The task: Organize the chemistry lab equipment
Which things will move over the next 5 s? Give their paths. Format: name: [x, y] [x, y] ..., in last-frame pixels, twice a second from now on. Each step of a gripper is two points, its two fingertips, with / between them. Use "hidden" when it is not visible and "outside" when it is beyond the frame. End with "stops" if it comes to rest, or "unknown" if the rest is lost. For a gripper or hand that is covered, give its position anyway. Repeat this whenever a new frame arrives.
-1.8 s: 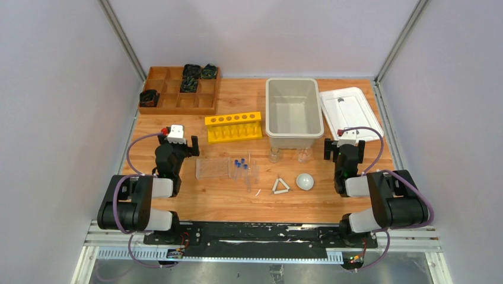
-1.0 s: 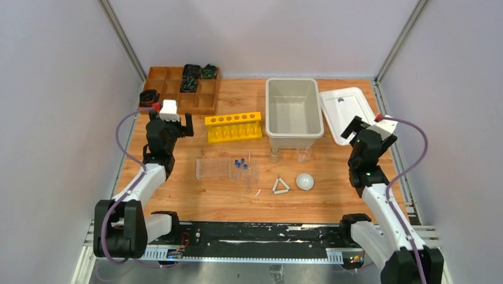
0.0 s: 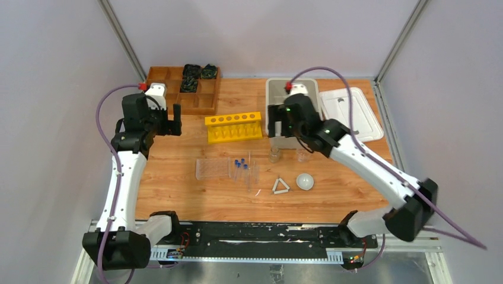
clear glass test tube: [249, 177] [249, 177] [249, 177] [249, 177] [252, 176] [245, 161] [224, 150] [208, 147] [201, 146] stops
robot's left gripper: [156, 120]/[181, 123] [156, 124]/[181, 127] [155, 124]/[180, 127] [156, 124]/[181, 127] [157, 124]/[182, 127] [163, 128]/[187, 133] [178, 132]/[198, 142] [196, 138]/[207, 146] [201, 141]/[204, 143] stops
robot's right gripper: [269, 127]/[293, 123] [245, 149]/[255, 146] [245, 156]/[253, 154] [248, 159]/[255, 158] [249, 156]/[252, 155] [242, 149]/[246, 149] [218, 120]/[222, 120] [203, 115]/[207, 115] [198, 116]/[202, 115] [195, 116]/[212, 113] [196, 124]/[206, 121]

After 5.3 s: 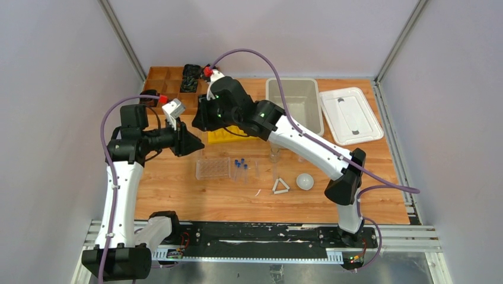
clear glass test tube: [200, 144] [231, 122] [233, 112] [233, 116] [233, 118] [233, 119] hidden hidden [233, 130] stops
robot's left gripper: [201, 141]/[204, 144] [186, 131]/[203, 139] [179, 129]/[199, 135] [178, 129]/[198, 135] [178, 129]/[198, 135] [178, 129]/[198, 135] [178, 129]/[198, 135] [178, 129]/[197, 135] [177, 128]/[197, 134] stops
robot's right gripper: [195, 123]/[198, 122] [220, 98]/[224, 96] [224, 84]/[228, 82] [224, 94]/[227, 92] [223, 98]/[227, 96] [222, 99]/[225, 97] [224, 105]/[228, 103] [226, 111]/[229, 110] [224, 111]/[234, 107] [239, 120]/[247, 118] [265, 167]/[267, 167]

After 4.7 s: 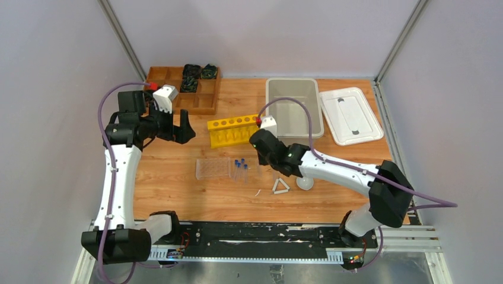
clear glass test tube: [275, 170] hidden hidden hidden hidden hidden [214, 130] [202, 127] [196, 126] [196, 126] [195, 136]
robot's left gripper: [174, 127]/[195, 133] [174, 127]/[195, 133] [174, 127]/[195, 133] [173, 126]/[194, 132] [173, 125]/[194, 131] [174, 126]/[195, 133] [187, 128]/[200, 135] [194, 129]/[203, 135] [198, 131]/[202, 134] [199, 133]/[201, 134] [198, 138]/[199, 140]
robot's right gripper: [260, 153]/[263, 153] [264, 169]/[271, 168] [273, 172]/[280, 171] [270, 170]/[276, 169] [268, 170]/[268, 170] [243, 145]/[243, 145] [212, 127]/[212, 127] [199, 126]/[199, 126] [195, 125]/[195, 125] [191, 125]/[197, 124] [187, 121]/[200, 118]

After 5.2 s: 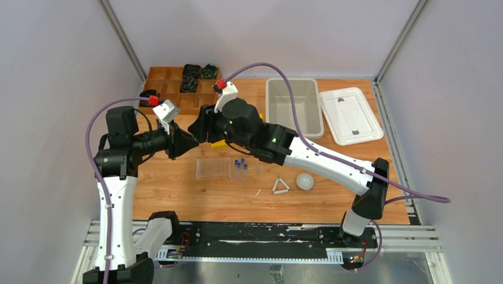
clear glass test tube: [194, 140] [196, 139] [203, 134] [221, 127] [219, 128] [219, 129] stops
robot's left gripper: [197, 139]/[199, 142] [197, 140]/[199, 143] [189, 132]/[204, 147] [176, 133]/[196, 138] [175, 134]/[195, 138] [175, 136]/[195, 140] [175, 136]/[195, 140] [175, 136]/[195, 140] stops
robot's right gripper: [189, 128]/[199, 125] [189, 130]/[197, 127] [201, 118]/[202, 118] [218, 115]/[219, 115] [219, 120]/[220, 120] [220, 121]/[221, 120] [221, 123]/[222, 122] [221, 126]/[222, 125] [221, 129]/[222, 129] [218, 132]/[225, 128] [233, 133]/[239, 131]

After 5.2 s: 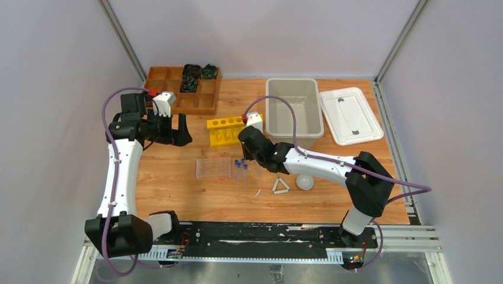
clear glass test tube: [259, 168] [259, 168] [258, 168] [248, 163] [205, 146] [201, 139] [200, 141] [199, 143] [201, 140] [219, 126] [237, 119]
robot's left gripper: [171, 135]/[192, 139] [171, 135]/[192, 138] [171, 135]/[192, 138] [177, 133]/[196, 139] [192, 135]/[204, 144] [200, 140]/[204, 144] [201, 144]/[202, 146] [199, 144]/[200, 146] [199, 145]/[200, 147] [185, 136]/[201, 146] [179, 137]/[197, 144]
robot's right gripper: [245, 148]/[250, 147] [254, 165]/[259, 164] [256, 163]/[258, 163] [247, 151]/[247, 151] [204, 132]/[204, 132] [195, 126]/[195, 126] [192, 121]/[203, 119] [192, 124]/[205, 121] [192, 127]/[193, 127] [227, 113]/[229, 112] [235, 106]/[237, 106]

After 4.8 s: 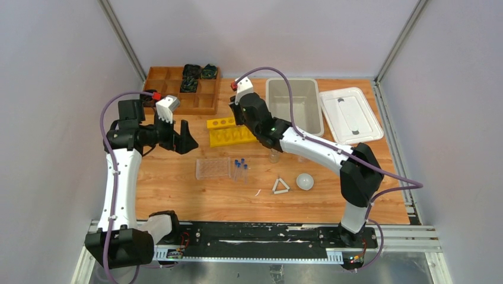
clear glass test tube: [237, 118] [237, 120] [238, 124] [238, 126] stops
robot's right gripper: [234, 107]/[236, 107] [235, 110]/[237, 109] [237, 116]/[239, 115] [237, 117]/[238, 117] [237, 120]/[239, 119] [237, 122]/[244, 120] [245, 152]/[247, 152] [247, 169]/[248, 169] stops

